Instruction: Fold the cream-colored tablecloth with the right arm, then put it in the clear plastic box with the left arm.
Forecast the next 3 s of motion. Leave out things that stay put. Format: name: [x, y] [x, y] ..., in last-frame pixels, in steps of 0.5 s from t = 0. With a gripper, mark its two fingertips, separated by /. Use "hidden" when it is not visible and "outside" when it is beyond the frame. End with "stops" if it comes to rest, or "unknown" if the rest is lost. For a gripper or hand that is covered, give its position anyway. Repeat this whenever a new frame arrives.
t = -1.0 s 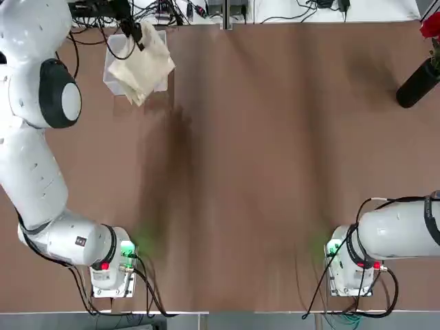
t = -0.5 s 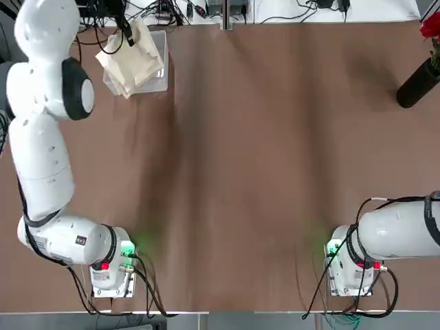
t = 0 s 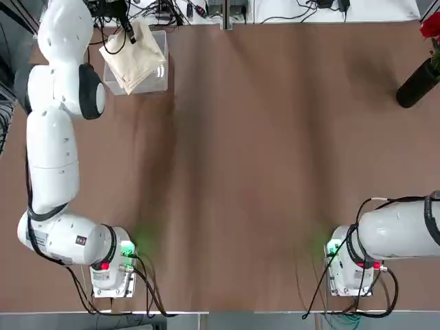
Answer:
left gripper: [132, 43]/[135, 41] [132, 52]/[135, 49] [133, 42]/[136, 37] [134, 32]/[137, 25] outside outside outside

